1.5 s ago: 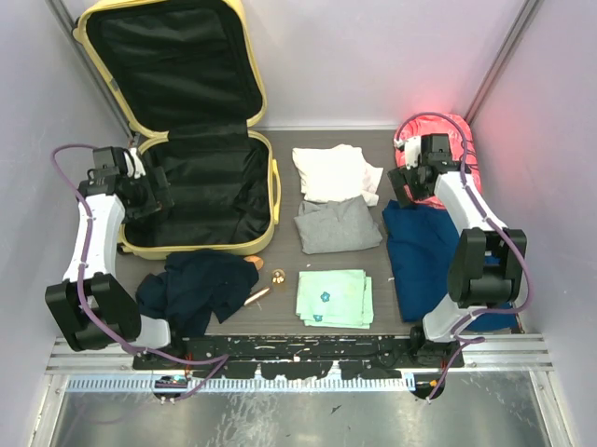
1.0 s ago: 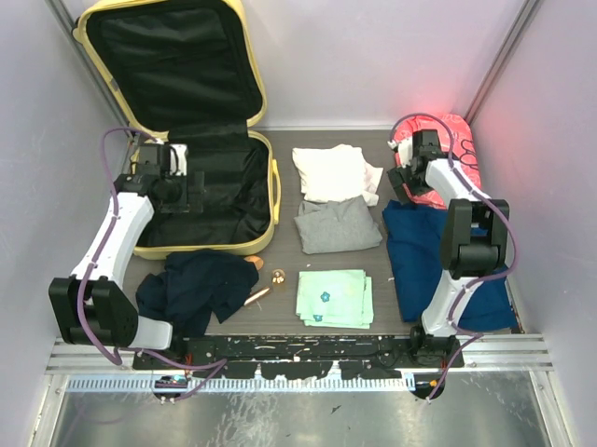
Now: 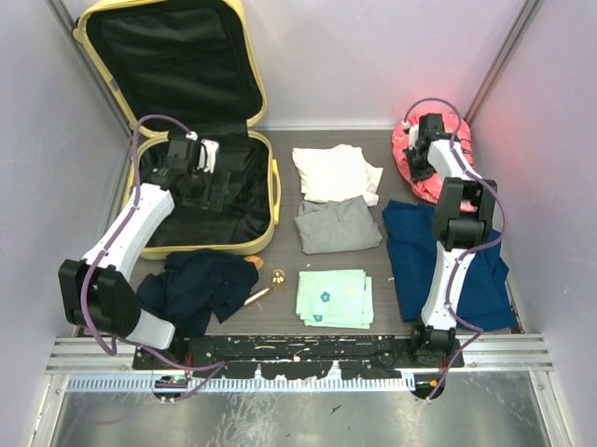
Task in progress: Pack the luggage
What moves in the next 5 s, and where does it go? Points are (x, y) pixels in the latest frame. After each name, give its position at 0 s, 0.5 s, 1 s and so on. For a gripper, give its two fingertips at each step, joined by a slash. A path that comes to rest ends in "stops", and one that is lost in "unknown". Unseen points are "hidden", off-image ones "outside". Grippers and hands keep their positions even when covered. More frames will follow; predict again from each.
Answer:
pink patterned garment: (434, 160) (426, 158) (418, 156) (412, 157) (407, 158) (401, 161) (395, 164) (389, 173) (388, 174) (378, 171) (316, 159)
robot's left gripper: (188, 198)/(221, 205) (256, 177)/(284, 182) (344, 171)/(367, 172) (366, 176)/(387, 176) (373, 181)/(393, 181) (381, 179)/(382, 179) (366, 182)/(367, 182) (350, 188)/(350, 188) (349, 186)/(349, 186) (350, 174)/(351, 175) (319, 138)/(320, 138)
robot's right gripper: (415, 182)/(415, 182) (392, 161)/(393, 162) (384, 151)/(385, 152) (379, 154)/(380, 155) (375, 154)/(375, 155) (374, 144)/(375, 155) (440, 109)/(455, 130) (426, 152)/(450, 159) (418, 166)/(437, 169) (418, 164)/(419, 164) (425, 123)/(425, 123)

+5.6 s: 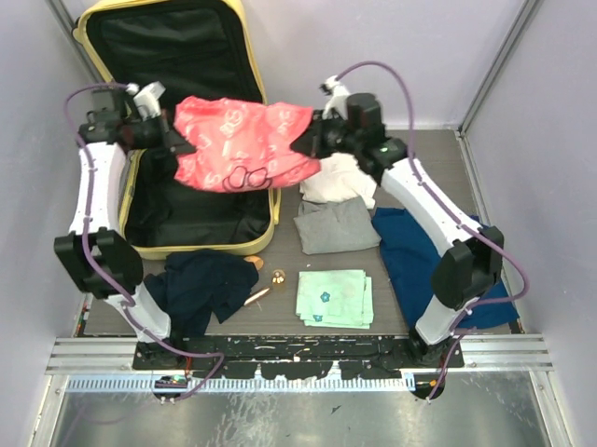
pink patterned garment: (244, 145) (199, 194) (199, 207) stops
blue folded garment: (444, 269) (444, 269) (444, 269) (444, 269) (444, 269) (444, 269) (444, 269) (447, 257) (447, 243) (433, 236) (426, 231)
robot's left gripper: (195, 148)/(196, 148) (151, 196)/(152, 196) (146, 210)/(152, 210) (124, 193)/(150, 194) (174, 179)/(200, 189) (242, 184)/(262, 202) (253, 188)/(272, 206) (252, 190)/(272, 206) (269, 194)/(288, 212) (284, 207)/(303, 222) (320, 215)/(341, 231)
robot's right gripper: (295, 145)/(296, 145) (243, 198)/(244, 197) (242, 206)/(254, 201) (236, 195)/(259, 179) (285, 175)/(305, 161) (412, 208)/(438, 205) (438, 257)/(461, 263) (452, 217)/(474, 226) (445, 255)/(471, 257) (413, 251)/(436, 254) (458, 234)/(491, 239)

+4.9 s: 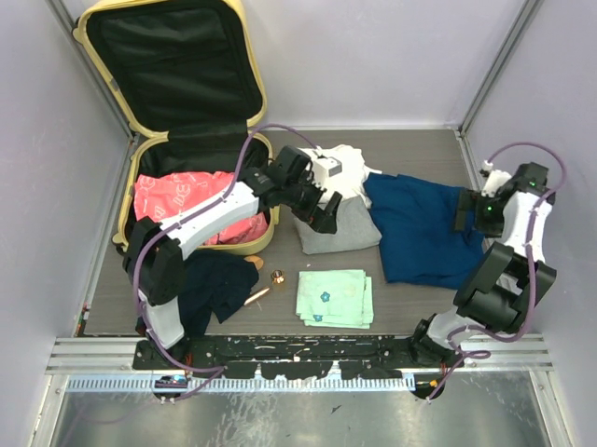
blue folded garment: (426, 231) (426, 231) (426, 229) (428, 229) (431, 227) (439, 212) (426, 192) (330, 173) (234, 154) (213, 165) (196, 178)
robot's left gripper: (315, 213)/(336, 229) (331, 221)/(353, 234) (353, 230)/(376, 240) (374, 257)/(402, 262) (394, 253)/(418, 254) (417, 243)/(418, 243) (396, 203)/(397, 204) (309, 167)/(310, 167) (210, 174)/(211, 174) (158, 194)/(159, 194) (132, 199)/(155, 196)
robot's right gripper: (450, 231)/(482, 236) (451, 246)/(480, 253) (455, 249)/(462, 251) (458, 250)/(459, 250) (462, 254)/(463, 254) (469, 256)/(471, 256) (453, 211)/(455, 211) (365, 169)/(367, 169) (264, 170)/(265, 170) (215, 194)/(216, 194) (217, 207)/(218, 207)

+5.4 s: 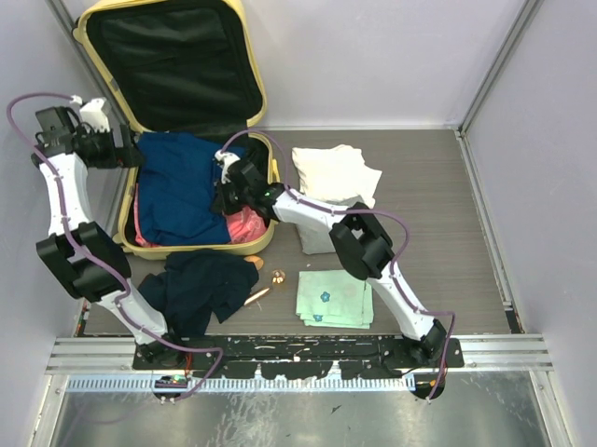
white folded garment: (336, 174) (336, 174) (336, 174) (336, 174) (336, 174) (336, 174) (336, 174) (336, 174) (343, 188) (349, 191) (351, 191)
gray folded garment: (337, 225) (337, 225) (337, 225) (337, 225) (337, 226) (338, 234) (342, 245) stops
robot's left gripper: (119, 160)/(147, 159) (166, 165)/(189, 164) (160, 165)/(185, 166) (144, 131)/(174, 137) (174, 159)/(200, 168) (178, 163)/(204, 174) (203, 164)/(227, 177) (207, 164)/(231, 176) (255, 179)/(280, 192) (315, 194)/(344, 199) (311, 197)/(340, 197)
robot's right gripper: (211, 211)/(212, 211) (213, 216)/(217, 214) (213, 209)/(232, 198) (266, 173)/(284, 159) (329, 217)/(341, 211) (334, 230)/(342, 225) (332, 224)/(347, 217) (321, 193)/(337, 185) (334, 208)/(348, 201) (362, 194)/(385, 192) (373, 196)/(396, 201)

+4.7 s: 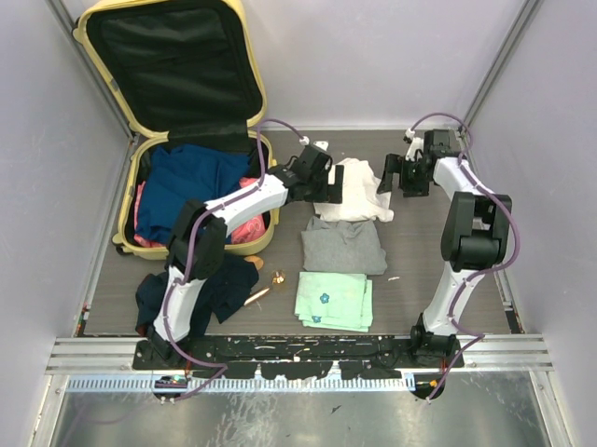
white folded garment: (351, 191) (352, 191) (355, 188) (345, 173) (274, 154) (252, 177) (231, 199) (226, 205) stops
robot's left gripper: (311, 197)/(341, 198) (311, 201)/(339, 201) (340, 195)/(344, 195) (341, 167)/(343, 168) (252, 148)/(254, 148) (209, 201)/(212, 201) (185, 186)/(211, 193) (208, 191)/(219, 205) (207, 209)/(221, 228) (206, 181)/(227, 201) (205, 177)/(226, 197)
robot's right gripper: (377, 192)/(402, 195) (369, 190)/(391, 196) (363, 193)/(367, 195) (365, 165)/(366, 166) (279, 157)/(281, 156) (239, 203)/(242, 202) (249, 193)/(269, 186) (307, 194)/(325, 184) (352, 234)/(372, 227) (342, 230)/(354, 212) (342, 244)/(344, 237)

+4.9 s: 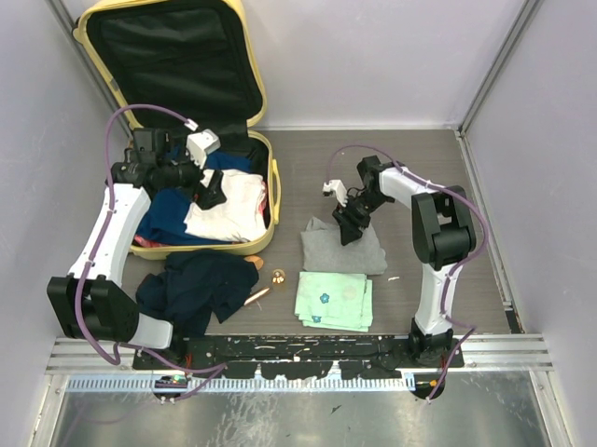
gray folded garment: (342, 247) (335, 228) (329, 181) (303, 179) (295, 178) (283, 151) (263, 155) (243, 160) (228, 163) stops
robot's left gripper: (205, 178)/(226, 198) (208, 170)/(231, 190) (216, 154)/(237, 175) (264, 161)/(276, 182) (275, 176)/(283, 184) (272, 151)/(273, 151) (253, 161)/(255, 161) (212, 163)/(213, 163) (198, 164)/(213, 164) (168, 145)/(198, 151) (165, 149)/(196, 155)
robot's right gripper: (342, 244)/(346, 233) (338, 218)/(339, 216) (335, 177)/(336, 174) (316, 172)/(316, 168) (307, 174)/(307, 169) (299, 169)/(314, 140) (314, 165)/(337, 141) (313, 168)/(336, 145) (314, 174)/(336, 152) (335, 211)/(354, 188) (347, 293)/(354, 268)

